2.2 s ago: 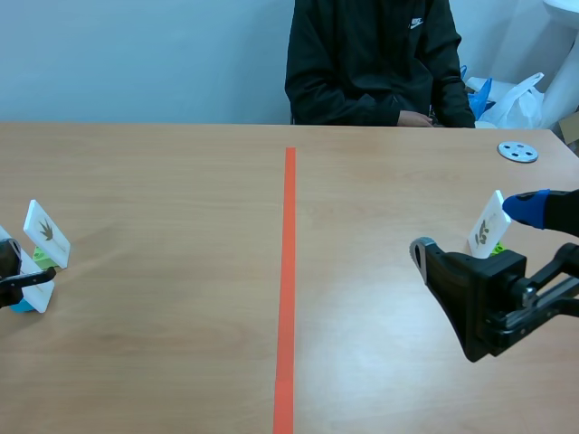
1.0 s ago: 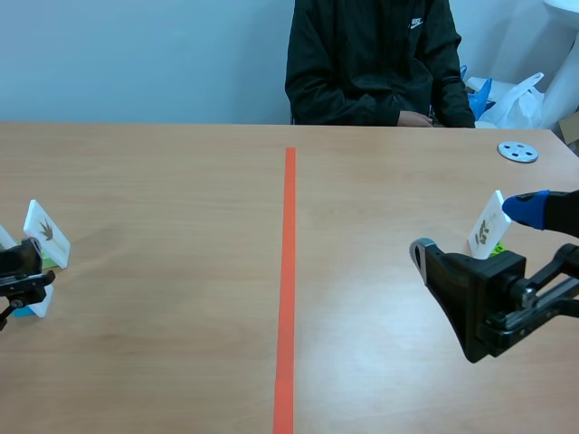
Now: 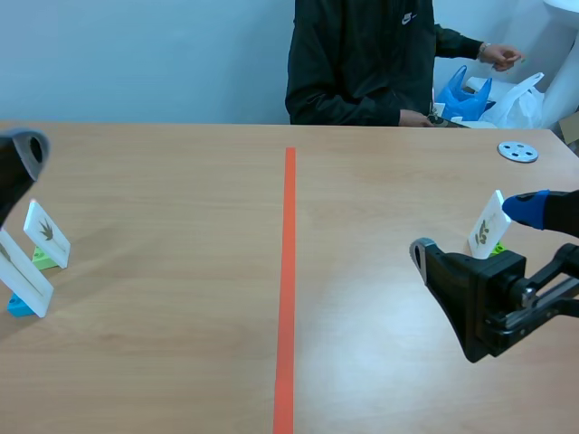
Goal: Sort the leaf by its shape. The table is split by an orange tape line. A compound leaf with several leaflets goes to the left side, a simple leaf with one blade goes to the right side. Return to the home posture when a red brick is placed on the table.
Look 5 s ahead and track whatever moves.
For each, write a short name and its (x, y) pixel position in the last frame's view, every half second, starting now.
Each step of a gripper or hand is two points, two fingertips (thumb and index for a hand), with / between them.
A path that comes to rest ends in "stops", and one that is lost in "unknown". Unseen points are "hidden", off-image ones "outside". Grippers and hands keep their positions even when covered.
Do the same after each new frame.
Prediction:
large white branched-leaf card with blue base: hidden hidden hidden (440, 97) (442, 67) (437, 44) (404, 64) (359, 147) (314, 231) (287, 283) (288, 285)
hand on the left: (428, 118)/(432, 126) (428, 120)/(432, 127) (429, 121)/(432, 127) (429, 123)/(432, 128) (429, 87)/(440, 94) (421, 58)/(439, 68) (381, 75)/(395, 86) (348, 148)/(336, 161) (315, 220)/(276, 237) (330, 226)/(277, 249) (406, 143)/(386, 159)
hand on the right: (513, 62)/(524, 58) (489, 72)/(498, 68) (465, 81)/(471, 77) (441, 90)/(445, 87) (452, 51)/(450, 61) (456, 19)/(450, 39) (432, 20)/(434, 37) outside outside outside (440, 116)/(432, 127)
robot's left gripper: outside/(12, 116) (59, 178)/(133, 223) (106, 193)/(184, 241) (105, 188)/(184, 235) (95, 180)/(177, 223) (96, 195)/(176, 237) stops

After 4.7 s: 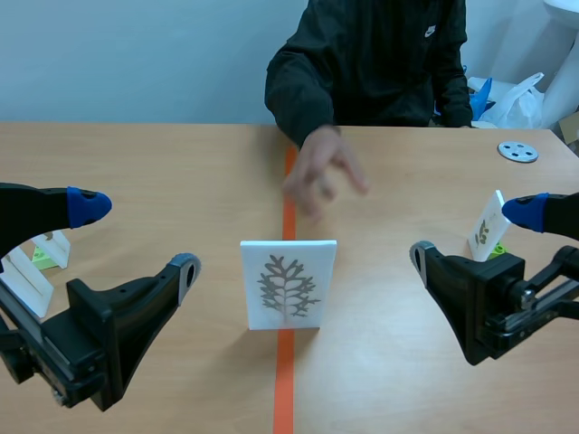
large white branched-leaf card with blue base: (288, 285) (288, 285) (288, 285) (288, 285) (287, 285) (283, 289) (295, 292) (369, 268) (444, 244) (496, 233) (511, 240)
hand on the left: (365, 189)/(314, 215) (433, 112)/(433, 121) (426, 117)/(433, 126) (428, 117)/(436, 125) (428, 117)/(436, 125) (429, 117)/(437, 125) (429, 117)/(437, 125) (429, 117)/(437, 125) (430, 117)/(438, 125) (430, 116)/(439, 126) (430, 116)/(443, 125)
robot's left gripper: (96, 196)/(176, 241) (96, 196)/(176, 241) (96, 196)/(176, 241) (96, 196)/(176, 241) (94, 219)/(171, 262) stops
robot's right gripper: (420, 251)/(503, 213) (419, 262)/(499, 223) (346, 292)/(406, 247) (293, 336)/(337, 273) (260, 340)/(301, 280) (276, 316)/(288, 298) (280, 308)/(282, 304) (302, 262)/(305, 259) (412, 227)/(415, 226) (479, 253)/(483, 253) (514, 262)/(518, 262)

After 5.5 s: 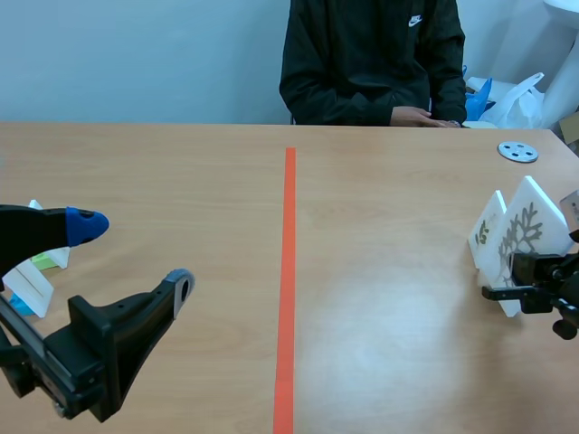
large white branched-leaf card with blue base: (527, 248) (526, 253) (525, 259) (524, 264) stops
small white fern card with red base: hidden hidden hidden hidden hidden hidden (462, 110) (456, 46) (405, 75) (302, 212) (286, 284)
hand on the left: (431, 115)/(446, 125) (431, 114)/(447, 125) (431, 114)/(448, 125) (431, 113)/(450, 125) (432, 114)/(447, 125) (432, 116)/(445, 126) (434, 117)/(447, 127) (440, 65)/(457, 70) (395, 87)/(407, 94) (313, 203)/(281, 224) (304, 259)/(260, 277)
hand on the right: (440, 122)/(443, 128) (459, 113)/(459, 121) (478, 105)/(475, 114) (498, 96)/(491, 107) (479, 106)/(469, 111) (460, 117)/(447, 116) (462, 100)/(473, 93) (472, 30)/(469, 46) (454, 80)/(448, 103) outside outside
robot's right gripper: (515, 257)/(519, 256) (515, 269)/(521, 269) (499, 266)/(535, 265) (513, 237)/(569, 238) (558, 168)/outside (502, 180)/(575, 150) (484, 228)/(554, 193) (452, 249)/(530, 232) (413, 268)/(490, 247) (380, 283)/(459, 242) (372, 286)/(450, 245)

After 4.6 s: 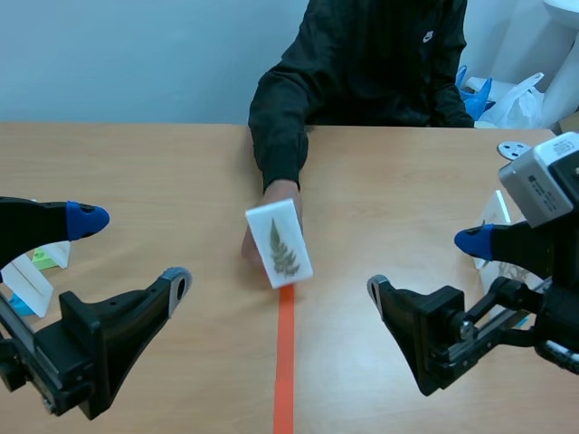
small white fern card with red base: (279, 244) (288, 294) (288, 294) (288, 294) (288, 294) (288, 294) (287, 296) (291, 295) (316, 284) (340, 273) (370, 266)
hand on the left: (295, 231)/(252, 256) (306, 267)/(262, 282) (415, 126)/(404, 137) (431, 104)/(432, 113) (424, 111)/(432, 120) stops
robot's right gripper: (377, 283)/(456, 243) (373, 285)/(451, 245) (375, 285)/(455, 243) (339, 288)/(412, 246) (294, 304)/(357, 257) (263, 319)/(317, 269) (269, 318)/(298, 286) (280, 307)/(288, 297) (279, 299)/(282, 296) (295, 274)/(299, 271) (364, 270)/(368, 268)

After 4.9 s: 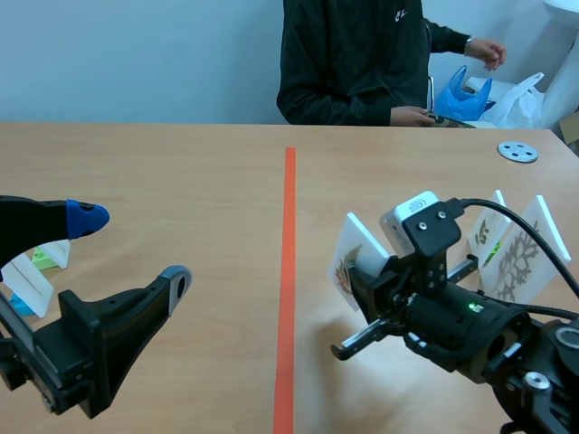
small white fern card with red base: (360, 264) (409, 276) (453, 297) (466, 303) (491, 298) stops
red and green brick stack: hidden hidden hidden (459, 108) (441, 127) (435, 128) (432, 124) (435, 123) (435, 121) (429, 110) (380, 117)
hand on the left: (427, 112)/(434, 121) (431, 115)/(438, 124) (432, 117)/(441, 126) (430, 117)/(439, 125) (422, 120)/(429, 128) (426, 118)/(432, 127) (423, 118)/(432, 127) (426, 118)/(435, 127) (428, 114)/(437, 126) (424, 99)/(437, 119) (388, 103)/(373, 124)
hand on the right: (495, 61)/(502, 63) outside (479, 132)/(489, 136) (457, 99)/(465, 113) (438, 124)/(450, 130) (432, 123)/(445, 129) (441, 123)/(450, 130) (451, 128)/(455, 133) stops
robot's right gripper: (348, 267)/(351, 264) (429, 272)/(434, 270) (442, 296)/(446, 295) (455, 305)/(460, 305) (481, 301)/(486, 301) (477, 298)/(491, 298) (492, 275)/(516, 274) (497, 231)/(521, 229) (485, 178)/(519, 171) (450, 220)/(528, 202) (438, 230)/(517, 204)

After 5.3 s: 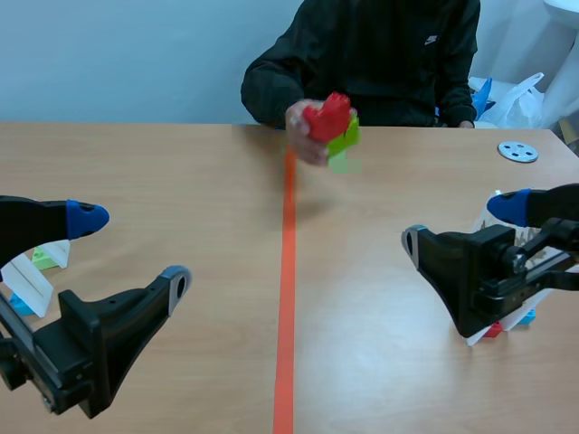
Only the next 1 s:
red and green brick stack: (334, 129) (315, 200) (295, 272)
hand on the left: (354, 113)/(309, 133) (348, 183)/(278, 195) (342, 252)/(247, 258)
robot's right gripper: (410, 236)/(487, 208) (401, 217)/(478, 189) (402, 216)/(479, 189)

